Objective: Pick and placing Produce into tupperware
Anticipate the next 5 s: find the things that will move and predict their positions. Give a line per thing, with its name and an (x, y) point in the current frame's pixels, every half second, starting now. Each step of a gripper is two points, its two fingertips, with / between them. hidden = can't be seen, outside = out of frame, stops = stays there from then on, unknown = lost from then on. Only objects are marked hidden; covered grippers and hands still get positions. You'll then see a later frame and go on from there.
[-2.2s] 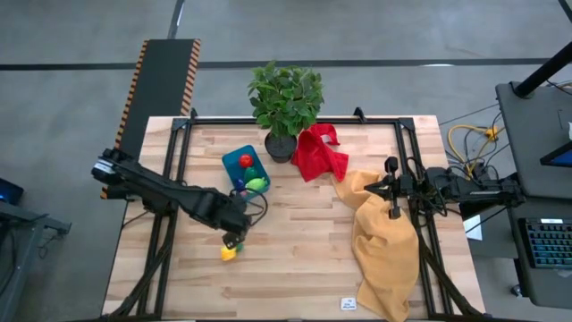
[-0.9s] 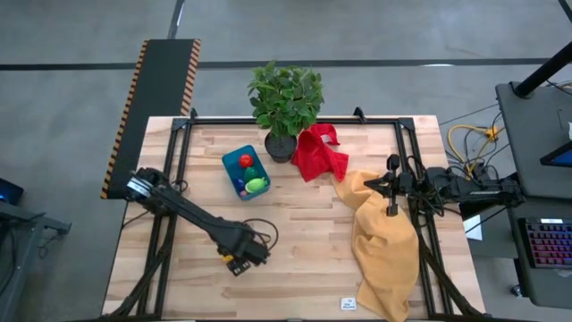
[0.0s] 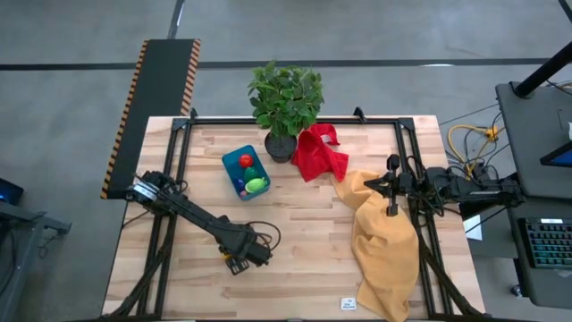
yellow toy pineapple: (230, 251) (230, 248) hidden hidden hidden hidden hidden (236, 167) stops
robot's left gripper: (226, 244)/(231, 260) (228, 244)/(231, 255) (240, 204)/(245, 215) (243, 158)/(249, 167) (240, 157)/(244, 167) (237, 159)/(242, 172) (248, 163)/(254, 180) (301, 190)/(298, 212) (303, 190)/(300, 211) (287, 196)/(287, 197) (264, 188)/(264, 188)

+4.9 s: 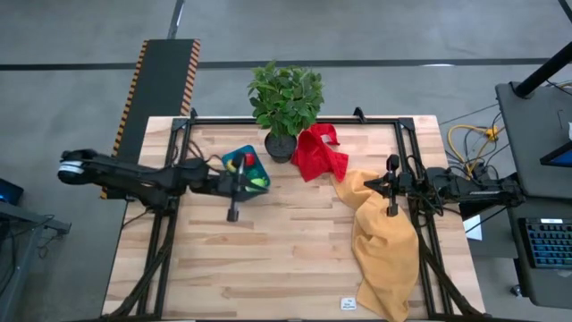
robot's left gripper: (268, 190)/(268, 190) (255, 170)/(255, 170) (234, 165)/(234, 165) (234, 176)/(234, 176) (226, 183)/(226, 183) stops

